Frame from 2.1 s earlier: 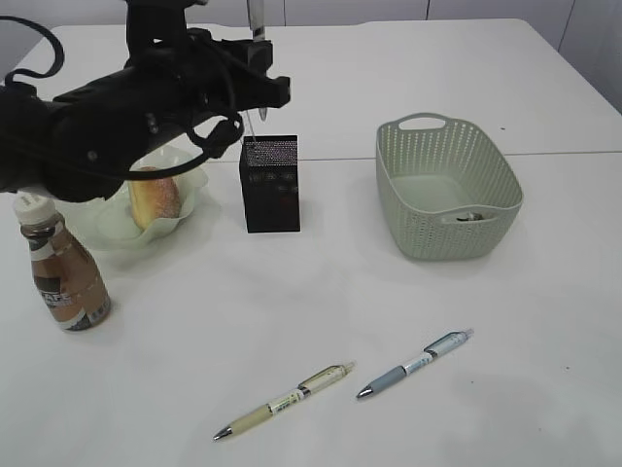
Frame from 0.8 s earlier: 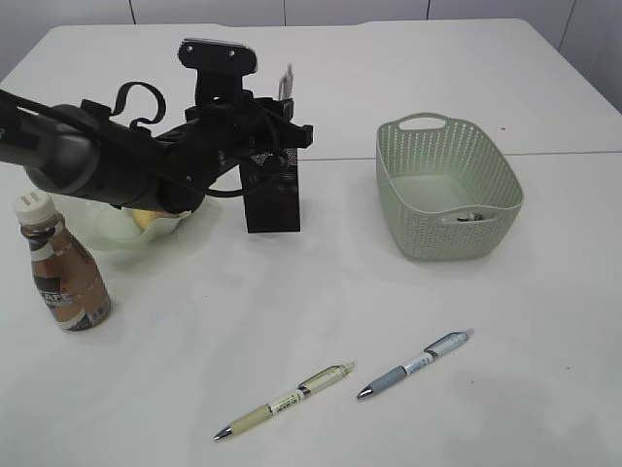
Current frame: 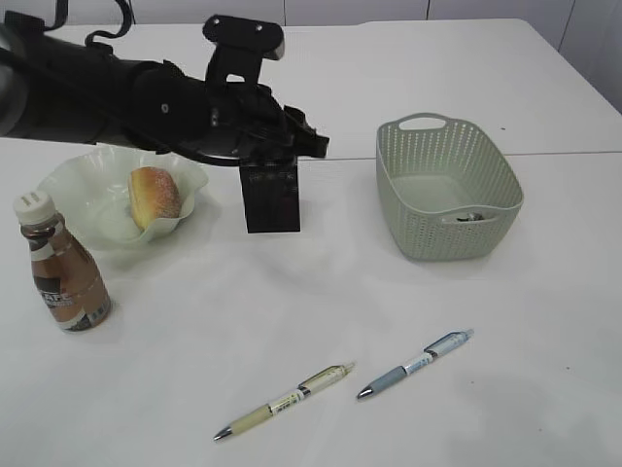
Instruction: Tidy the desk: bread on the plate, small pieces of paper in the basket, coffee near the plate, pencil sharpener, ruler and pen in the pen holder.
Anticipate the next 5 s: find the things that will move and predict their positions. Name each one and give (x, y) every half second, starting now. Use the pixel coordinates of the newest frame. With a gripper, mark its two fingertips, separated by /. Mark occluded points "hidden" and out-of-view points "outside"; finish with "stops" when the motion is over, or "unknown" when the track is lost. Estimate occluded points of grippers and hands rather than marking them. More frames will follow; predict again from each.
blue pen: (415, 364) (415, 364) (415, 364) (415, 364) (415, 364) (415, 364) (415, 364) (415, 366) (398, 369) (415, 294) (420, 279)
robot's left gripper: (298, 140)/(320, 146) (356, 234)/(377, 249) (395, 330)/(414, 351) (429, 337)/(447, 358) (427, 348)/(442, 366) (423, 362)/(438, 380) (422, 365)/(437, 383) (417, 376)/(423, 383) (406, 370)/(409, 375) (439, 269)/(444, 273) (440, 286)/(445, 290)

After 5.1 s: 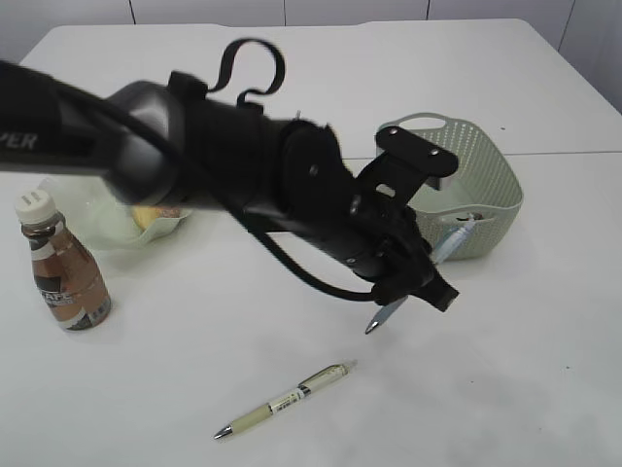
blue pen: (421, 276) (383, 192) (291, 80) (278, 93) (276, 118) (270, 147) (262, 171) hidden hidden hidden (262, 171)
robot's left gripper: (428, 281)/(433, 284) (385, 194)/(390, 197) (301, 76)/(306, 76) (283, 82)/(287, 82) (289, 123)/(293, 124) (279, 121)/(294, 123) (280, 104)/(301, 106) (292, 183)/(311, 191) (276, 324)/(290, 346) (287, 391)/(299, 416) (288, 399)/(299, 424)

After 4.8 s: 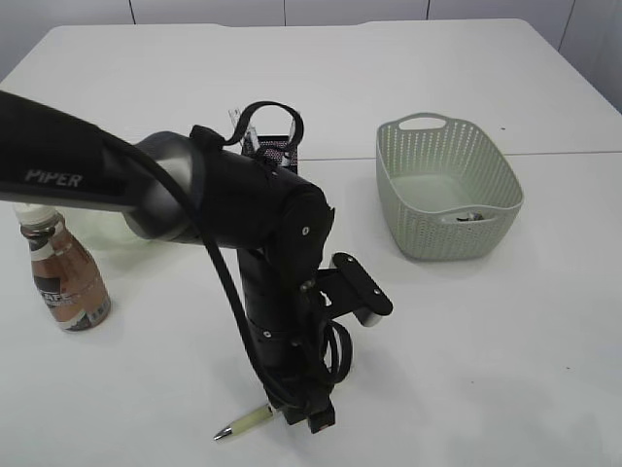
beige pen: (285, 401) (285, 401) (285, 401) (285, 401) (284, 402) (282, 372) (290, 282) (288, 215) (287, 149) hidden hidden
robot's left gripper: (287, 399)/(298, 424) (292, 396)/(302, 420) (295, 394)/(307, 416) (299, 390)/(312, 410) (300, 400)/(305, 407) (277, 424)/(283, 430) (308, 248)/(314, 252) (274, 60)/(281, 61) (296, 87)/(302, 89) (297, 107)/(305, 109) (285, 107)/(303, 109)

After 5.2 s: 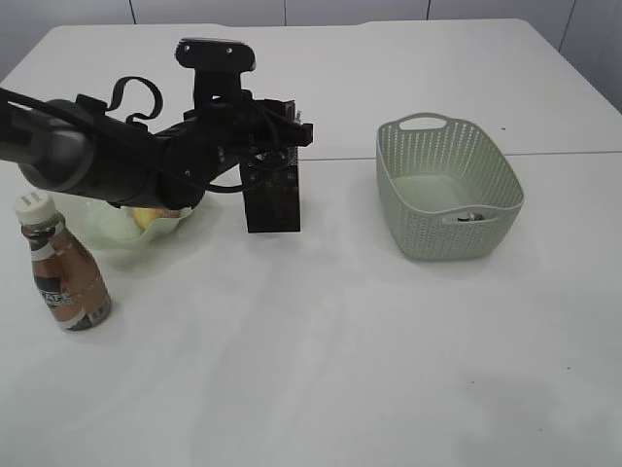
robot's left gripper: (280, 113)/(302, 115) (270, 97)/(298, 103) (154, 79)/(189, 86) outside/(27, 92) (66, 133)/(113, 141) (14, 215)/(55, 238) outside outside stops

